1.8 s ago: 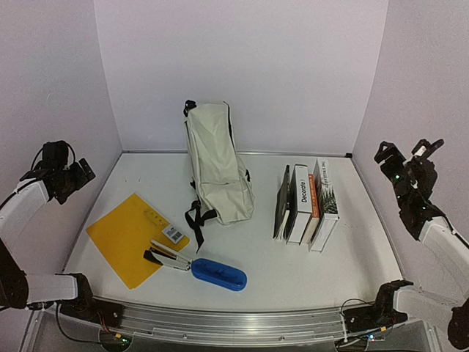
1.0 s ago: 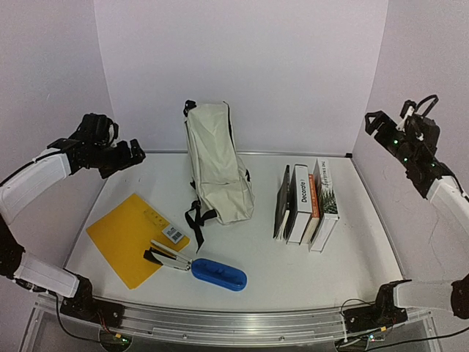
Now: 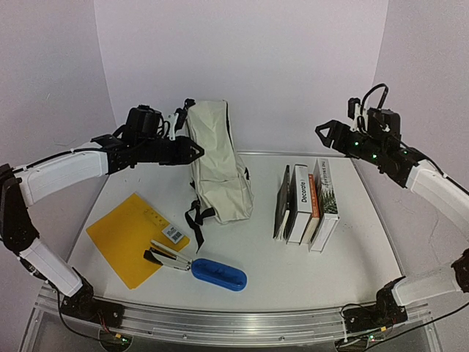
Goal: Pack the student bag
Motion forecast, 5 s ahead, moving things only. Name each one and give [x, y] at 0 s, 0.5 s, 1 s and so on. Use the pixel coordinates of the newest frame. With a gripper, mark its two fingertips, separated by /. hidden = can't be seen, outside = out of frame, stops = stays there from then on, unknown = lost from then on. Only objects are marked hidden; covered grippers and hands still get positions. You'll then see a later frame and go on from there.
cream backpack: [218, 164] [200, 159] [198, 158] [197, 159] [197, 159] [196, 159] [195, 159] [195, 157] [195, 157] [198, 162] [201, 166]
left gripper: [204, 153]/[204, 150] [174, 142]/[174, 140] [170, 141]/[170, 139] [170, 142]/[170, 140] [170, 142]/[170, 140] [180, 153]/[179, 149] [188, 163]/[187, 156] [186, 164]/[186, 151] [185, 167]/[186, 150] [186, 171]/[187, 162] [187, 175]/[187, 171]
right gripper: [325, 145]/[316, 129] [255, 163]/[252, 158] [220, 177]/[220, 173] [211, 178]/[210, 175] [209, 178]/[208, 175] [213, 180]/[213, 176] [217, 181]/[216, 177] [213, 181]/[213, 177] [210, 182]/[209, 178] [209, 187]/[208, 183] [208, 192]/[206, 188]

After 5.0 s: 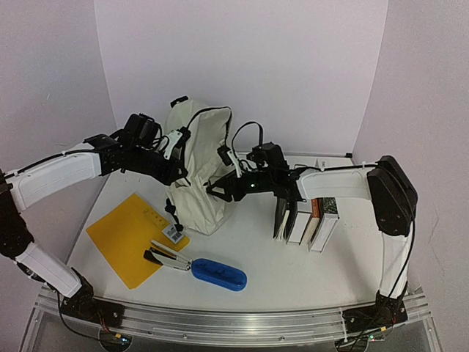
left gripper: [187, 175]/[188, 171] [188, 175]/[188, 171] [188, 175]/[189, 172] [187, 175]/[188, 171] [184, 174]/[185, 171] [182, 175]/[183, 172] [182, 180]/[183, 177] [182, 181]/[183, 178] stops
right gripper: [207, 192]/[206, 188] [206, 190]/[204, 187] [204, 188]/[203, 185] [207, 186]/[206, 183] [212, 183]/[211, 179] [213, 182]/[212, 178] [205, 187]/[204, 182] [202, 190]/[201, 186] [200, 192]/[200, 189] [203, 190]/[203, 186] [215, 183]/[214, 175]

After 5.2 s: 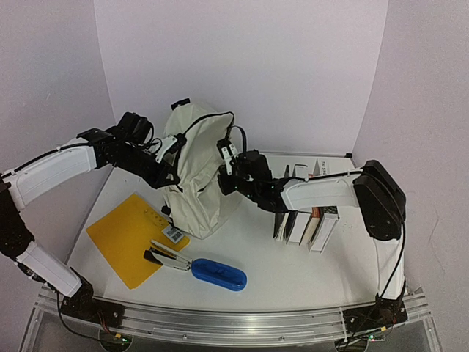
right gripper: [220, 180]/[219, 170] [230, 167]/[229, 159] [232, 165]/[231, 159] [229, 173]/[228, 168] [222, 176]/[222, 170] [213, 178]/[215, 169] [210, 175]/[211, 166] [208, 173]/[209, 163] [218, 180]/[220, 168] [228, 188]/[231, 172] [219, 181]/[218, 175]

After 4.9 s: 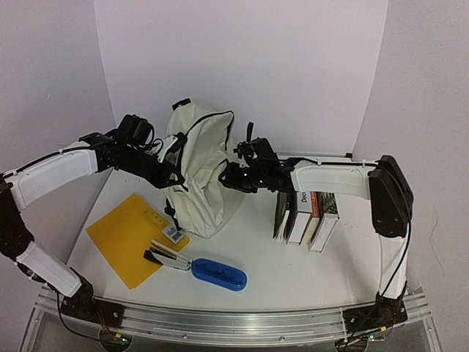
cream backpack: [203, 169] [204, 169] [203, 169] [210, 167] [213, 171] [216, 174] [216, 175] [218, 175] stops
left gripper: [183, 183]/[184, 180] [184, 183]/[185, 180] [182, 183]/[183, 180] [174, 177]/[176, 172] [195, 174]/[203, 165] [216, 172]/[229, 157] [222, 157]/[237, 142] [220, 153]/[233, 137] [217, 150]/[228, 133] stops
right gripper: [220, 182]/[219, 176] [218, 178]/[216, 174] [219, 178]/[218, 173] [235, 182]/[233, 178] [235, 184]/[234, 181] [236, 186]/[234, 183] [237, 188]/[235, 185] [241, 186]/[240, 180] [245, 183]/[246, 176] [248, 180]/[249, 173] [249, 178]/[248, 173]

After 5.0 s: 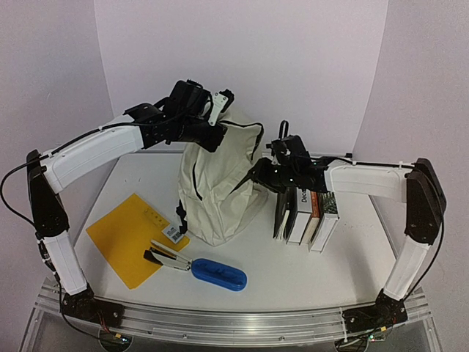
left gripper: [216, 150]/[226, 131] [216, 150]/[226, 131] [210, 150]/[219, 131] [215, 138]/[220, 126] [239, 133]/[240, 129] [251, 157]/[252, 154] [245, 181]/[249, 177] [236, 191]/[241, 187] [229, 188]/[236, 183] [228, 184]/[236, 180] [230, 177]/[236, 173]
right gripper: [249, 177]/[248, 172] [247, 182]/[248, 176] [251, 183]/[252, 177] [255, 183]/[256, 177] [256, 185]/[258, 179] [257, 186]/[259, 180] [258, 186]/[259, 180] [258, 186]/[259, 180] [260, 188]/[261, 182] stops

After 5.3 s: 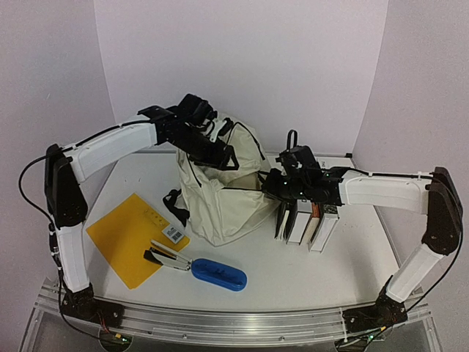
cream backpack: [224, 180] [224, 180] [224, 180] [224, 180] [224, 180] [224, 180] [224, 180] [225, 181] [226, 184] [227, 189] [230, 203]
blue oval case: [218, 274] [218, 274] [218, 274] [218, 274] [220, 272] [226, 263] [228, 251] [229, 205] [230, 169] [234, 176] [234, 187]
left gripper: [235, 170]/[238, 166] [199, 202]/[201, 198] [205, 250]/[211, 243] [208, 281]/[218, 267] [205, 286]/[215, 265] [209, 277]/[216, 258] [216, 267]/[213, 249] [218, 222]/[214, 204] [220, 186]/[215, 168] [222, 187]/[219, 171] [222, 198]/[221, 182]

